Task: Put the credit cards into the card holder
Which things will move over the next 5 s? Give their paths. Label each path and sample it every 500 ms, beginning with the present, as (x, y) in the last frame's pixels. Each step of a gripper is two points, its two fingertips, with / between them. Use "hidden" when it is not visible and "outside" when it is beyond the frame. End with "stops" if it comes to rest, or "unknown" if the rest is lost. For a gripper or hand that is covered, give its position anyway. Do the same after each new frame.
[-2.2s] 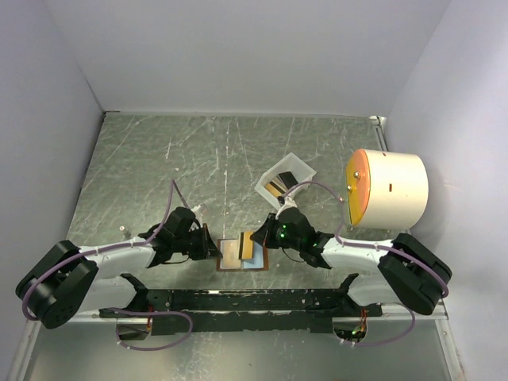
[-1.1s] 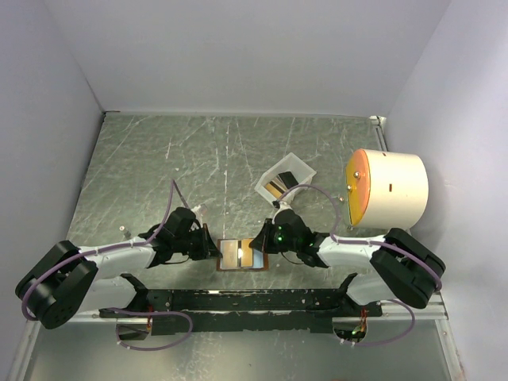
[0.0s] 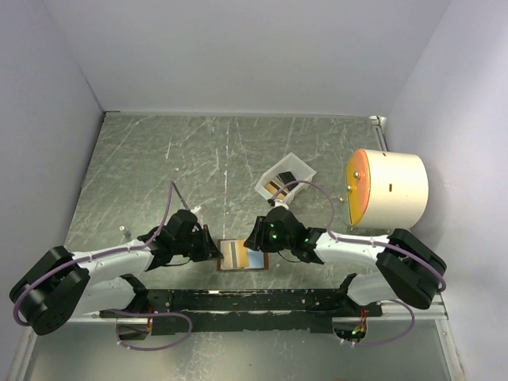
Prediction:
robot's left gripper: (222, 256)/(222, 256) (221, 257)/(221, 257) (221, 257)/(221, 257) (216, 254)/(216, 254) (216, 257)/(216, 257) (219, 259)/(219, 259) (218, 250)/(220, 250) (213, 252)/(220, 250) (216, 253)/(218, 252) (223, 252)/(225, 252) (221, 251)/(225, 250)
robot's right gripper: (245, 244)/(253, 245) (240, 249)/(248, 249) (235, 252)/(240, 252) (236, 252)/(241, 252) (234, 254)/(238, 254) (234, 252)/(242, 252) (243, 245)/(263, 245) (248, 250)/(271, 254) (247, 247)/(267, 252) (236, 238)/(251, 243) (243, 244)/(251, 245)

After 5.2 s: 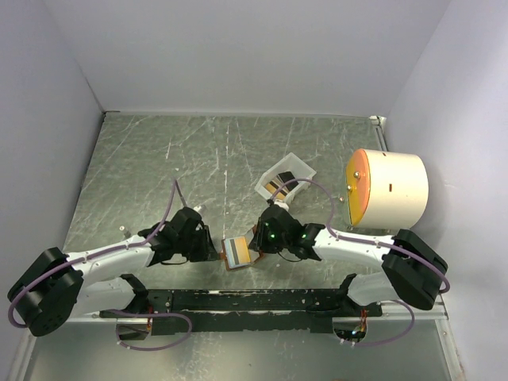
gold card with black stripe: (237, 252) (238, 252) (240, 251) (245, 251) (248, 250) (248, 248) (248, 247) stops
robot's left gripper: (215, 258)/(219, 257) (216, 258)/(224, 257) (219, 256)/(225, 257) (222, 256)/(232, 261) (225, 253)/(234, 259) (223, 247)/(230, 251) (218, 243)/(225, 245) (223, 242)/(233, 247) (224, 243)/(232, 246) (219, 242)/(223, 243) (225, 248)/(227, 248)
robot's right gripper: (250, 246)/(255, 246) (253, 244)/(257, 244) (254, 241)/(257, 242) (258, 241)/(259, 241) (263, 239)/(265, 240) (263, 241)/(265, 241) (264, 242)/(266, 243) (264, 243)/(266, 243) (264, 243)/(266, 243) (262, 240)/(264, 240) (240, 242)/(248, 241)

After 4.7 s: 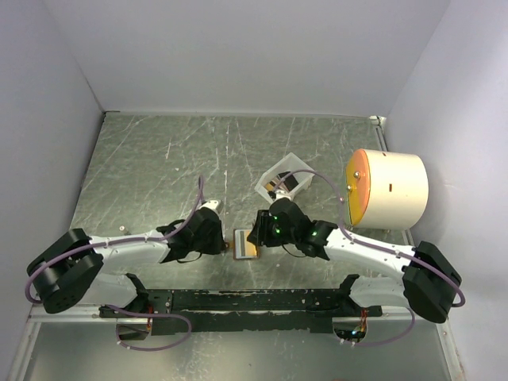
robot's left gripper: (224, 246)/(226, 247) (224, 249)/(226, 249) (223, 250)/(226, 250) (219, 244)/(221, 243) (227, 247)/(227, 247) (228, 246)/(228, 246) (229, 244)/(229, 244) (230, 245)/(230, 245) (230, 244)/(231, 244) (229, 233)/(231, 233) (233, 237)/(233, 237)
robot's right gripper: (248, 238)/(258, 238) (239, 244)/(245, 244) (244, 246)/(248, 246) (245, 245)/(248, 245) (245, 245)/(248, 245) (239, 244)/(246, 243) (237, 243)/(243, 243) stops

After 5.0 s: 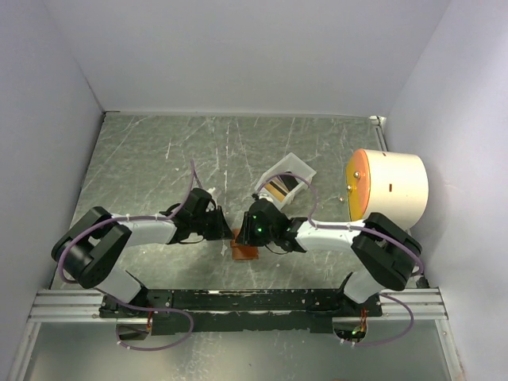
robot's left gripper: (232, 237)/(233, 237) (232, 237)/(233, 237) (232, 238)/(233, 238) (229, 238)/(230, 238) (230, 237)/(232, 237) (234, 233)/(236, 233) (234, 234)/(236, 234) (236, 230)/(237, 230) (240, 243)/(240, 243) stops

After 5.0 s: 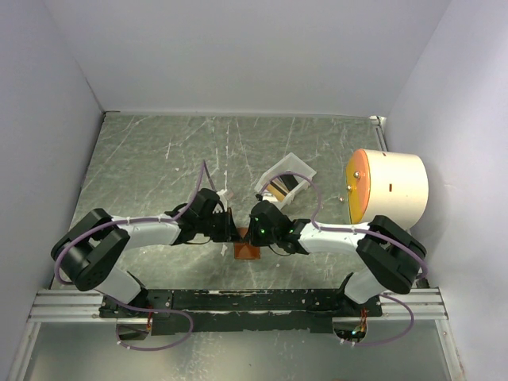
robot's left gripper: (242, 241)/(242, 241) (242, 239)/(242, 239) (242, 241)/(242, 241) (242, 240)/(242, 240) (242, 241)/(242, 241) (240, 243)/(240, 243) (240, 244)/(240, 244) (240, 244)/(240, 244) (241, 244)/(241, 244) (240, 244)/(240, 244) (225, 210)/(245, 211)
robot's right gripper: (245, 239)/(246, 239) (245, 239)/(246, 239) (245, 239)/(246, 239) (245, 239)/(245, 239) (244, 239)/(245, 239) (244, 240)/(245, 240) (244, 240)/(244, 240) (244, 240)/(244, 240) (244, 240)/(245, 240) (246, 240)/(247, 240) (244, 211)/(263, 210)

